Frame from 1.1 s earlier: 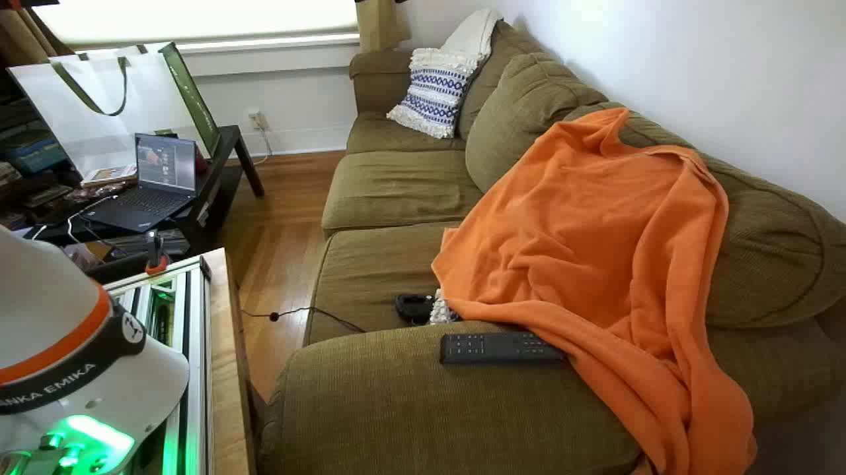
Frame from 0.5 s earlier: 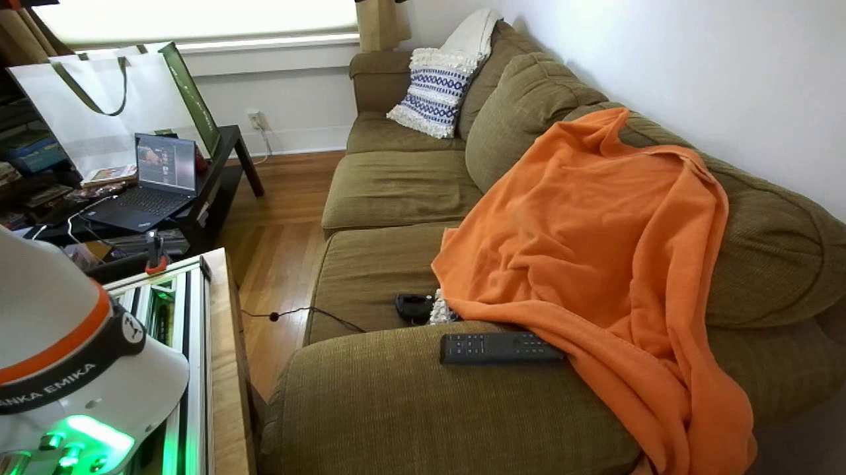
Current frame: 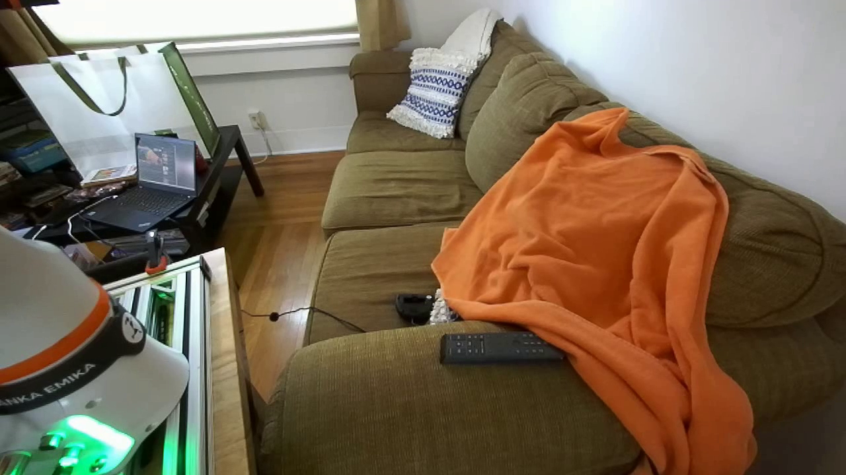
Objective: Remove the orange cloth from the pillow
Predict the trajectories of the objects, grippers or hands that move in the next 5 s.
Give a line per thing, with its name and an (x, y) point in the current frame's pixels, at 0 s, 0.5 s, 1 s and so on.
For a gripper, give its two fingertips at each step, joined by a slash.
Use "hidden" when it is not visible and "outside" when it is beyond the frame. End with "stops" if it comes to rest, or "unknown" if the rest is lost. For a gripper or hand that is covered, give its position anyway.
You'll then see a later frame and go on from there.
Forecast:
gripper: outside (514, 18)/(465, 24) (539, 106)/(488, 105) (550, 131)/(499, 131) (548, 138)/(500, 139) (555, 157)/(510, 157) (570, 175)/(527, 173) (569, 182)/(545, 181) (560, 180)/(554, 179) (556, 174)/(555, 174) (551, 163)/(549, 162)

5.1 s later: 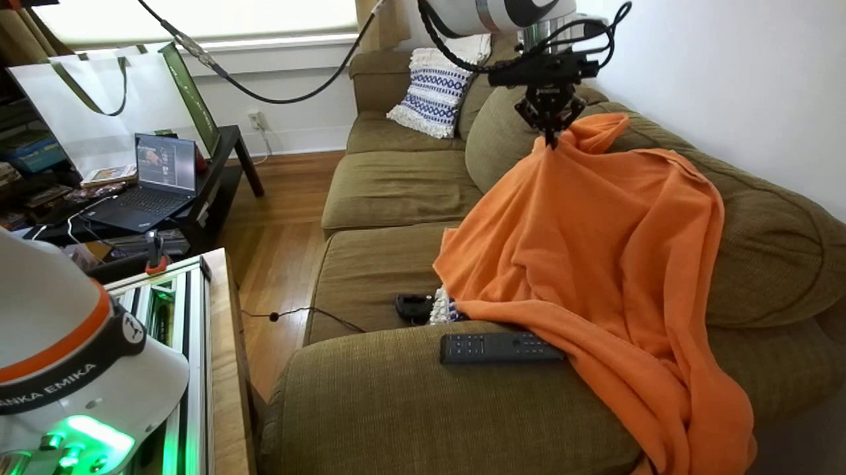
orange cloth: (603, 265) (611, 240) (601, 207) (548, 216) (523, 203) (465, 145) (395, 87) (403, 107) (416, 183) (419, 205) (419, 205)
gripper: (554, 146)/(552, 146) (579, 32)/(576, 32) outside outside outside outside outside outside outside/(417, 5) (451, 43)/(412, 56) (457, 106)/(413, 100)

